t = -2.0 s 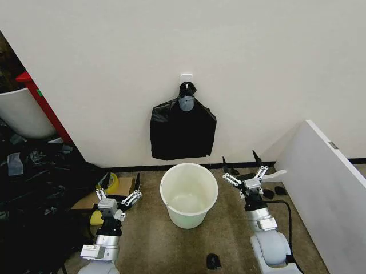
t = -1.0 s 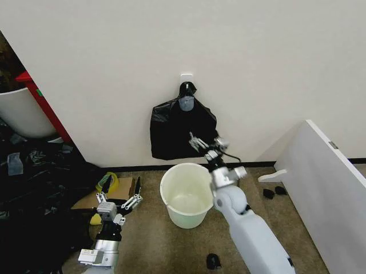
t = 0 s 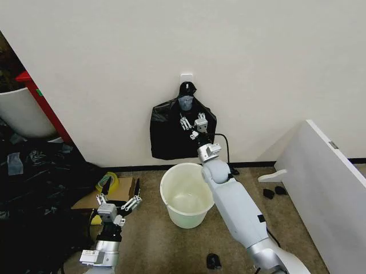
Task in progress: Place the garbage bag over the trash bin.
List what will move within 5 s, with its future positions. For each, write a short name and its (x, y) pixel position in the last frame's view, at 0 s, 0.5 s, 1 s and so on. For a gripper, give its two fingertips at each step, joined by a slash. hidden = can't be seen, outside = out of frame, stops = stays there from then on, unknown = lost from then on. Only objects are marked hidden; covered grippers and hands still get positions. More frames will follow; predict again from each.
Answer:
black garbage bag: (183, 127) (183, 127) (183, 127) (179, 142) (173, 160) (168, 177) (164, 194) (160, 210) (161, 216) (162, 222) (160, 228)
robot's left gripper: (111, 179)/(138, 181) (111, 180)/(137, 181) (111, 180)/(137, 181) (112, 180)/(138, 182) (112, 182)/(138, 183) (111, 181)/(138, 183) (137, 164)/(156, 177) (131, 182)/(143, 198) (128, 185)/(138, 204) (151, 182)/(158, 209) (149, 184)/(149, 212)
robot's right gripper: (191, 104)/(180, 107) (187, 105)/(185, 105) (189, 111)/(189, 111) (186, 150)/(186, 150) (171, 187)/(171, 187) (176, 188)/(176, 188) (169, 200)/(169, 200) (171, 197)/(171, 197) (168, 198)/(168, 198) (164, 205)/(164, 205) (156, 208)/(156, 209)

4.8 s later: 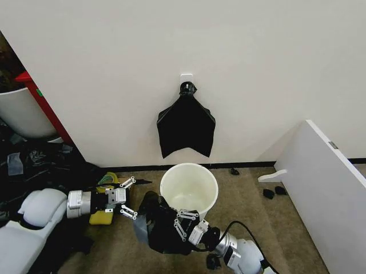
black garbage bag: (162, 225) (158, 227) (156, 225) (153, 217) (156, 194) (161, 171) (159, 161) (159, 152) (170, 151) (181, 151) (185, 150)
robot's left gripper: (150, 184)/(152, 208) (155, 187)/(152, 215) (158, 199)/(153, 214) (159, 205)/(159, 205) (154, 166)/(154, 166) (158, 133)/(159, 133) (160, 129)/(160, 129) (149, 127)/(149, 127) (157, 122)/(157, 122) (163, 128)/(163, 128) (165, 136)/(165, 136)
robot's right gripper: (160, 209)/(160, 209) (152, 209)/(152, 209) (151, 209)/(151, 209) (153, 204)/(151, 208) (179, 176)/(162, 194) (179, 179)/(154, 199) (173, 179)/(155, 185) (207, 160)/(188, 177) (198, 161)/(185, 179) (196, 144)/(178, 164) (200, 135)/(181, 151)

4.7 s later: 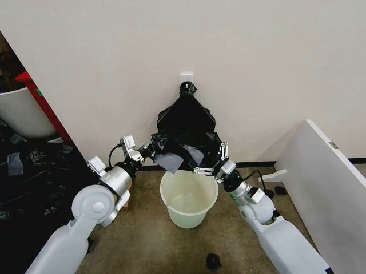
black garbage bag: (186, 151) (184, 150) (183, 149) (184, 147) (182, 151) (181, 156) (180, 163) (183, 173) (188, 182) (192, 188) (189, 191)
robot's left gripper: (162, 131)/(163, 131) (165, 137)/(165, 137) (166, 135)/(166, 135) (163, 130)/(163, 130) (149, 114)/(149, 114) (141, 115)/(141, 115) (143, 121)/(143, 121) (152, 143)/(156, 144) (149, 143)/(156, 162) (169, 146)/(178, 177) (180, 157)/(183, 172)
robot's right gripper: (203, 137)/(183, 156) (203, 130)/(182, 140) (203, 130)/(187, 140) (200, 136)/(197, 138) (197, 156)/(197, 156) (202, 187)/(202, 187) (205, 190)/(205, 190) (206, 167)/(206, 168) (208, 168)/(208, 168) (203, 174)/(203, 174) (200, 176)/(200, 176)

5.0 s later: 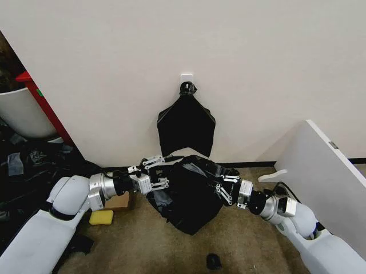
black garbage bag: (189, 191) (187, 191) (186, 191) (184, 188) (186, 186) (180, 179) (174, 172) (170, 174) (172, 176) (174, 178) (183, 175)
robot's left gripper: (180, 157)/(183, 172) (179, 160)/(181, 172) (182, 155)/(188, 172) (184, 159)/(185, 162) (181, 156)/(181, 156) (173, 147)/(173, 147) (149, 131)/(149, 131) (151, 131)/(151, 131) (162, 136)/(162, 136) (167, 136)/(167, 136) (168, 134)/(168, 134)
robot's right gripper: (200, 176)/(200, 176) (197, 178)/(197, 178) (195, 181)/(195, 181) (196, 178)/(194, 184) (196, 176)/(191, 190) (197, 178)/(197, 178) (213, 168)/(213, 168) (216, 175)/(216, 175) (207, 168)/(198, 181) (196, 162)/(185, 180) (198, 161)/(194, 167)

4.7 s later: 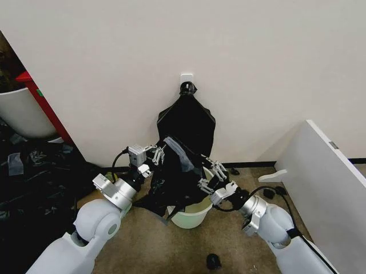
black garbage bag: (174, 178) (188, 173) (201, 167) (217, 162) (227, 152) (224, 143) (217, 138) (214, 140) (213, 143) (212, 148) (210, 152)
robot's left gripper: (169, 137)/(169, 137) (168, 135)/(168, 135) (164, 140)/(171, 145) (179, 175)/(189, 199) (185, 208)/(195, 226) (199, 209)/(206, 213) (216, 198)/(218, 184) (207, 187)/(208, 174) (214, 186)/(214, 172) (211, 180)/(212, 172) (204, 161)/(204, 160)
robot's right gripper: (197, 158)/(187, 171) (196, 165)/(195, 166) (224, 132)/(224, 132) (248, 112)/(248, 112) (249, 102)/(249, 103) (242, 97)/(242, 97) (238, 93)/(238, 94) (235, 98)/(235, 98) (233, 99)/(233, 99) (231, 100)/(231, 100) (237, 109)/(237, 109)

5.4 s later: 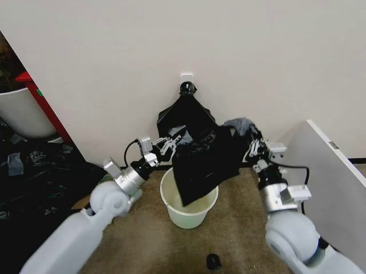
black garbage bag: (209, 156) (207, 165) (201, 170) (194, 160) (192, 164) (191, 175) (187, 175) (190, 181) (192, 195) (188, 197) (188, 199)
robot's left gripper: (185, 130)/(185, 131) (191, 146)/(191, 147) (177, 146)/(177, 146) (172, 128)/(172, 128) (177, 140)/(177, 140) (179, 166)/(179, 166) (159, 155)/(159, 155) (168, 169)/(168, 169) (159, 197)/(159, 197) (146, 197)/(146, 197) (141, 194)/(141, 194)
robot's right gripper: (254, 123)/(254, 123) (241, 147)/(241, 147) (230, 155)/(230, 155) (217, 152)/(217, 152) (212, 163)/(212, 163) (210, 177)/(210, 177) (204, 179)/(203, 179) (210, 192)/(210, 192) (216, 222)/(216, 222) (215, 220)/(215, 220) (219, 216)/(219, 216)

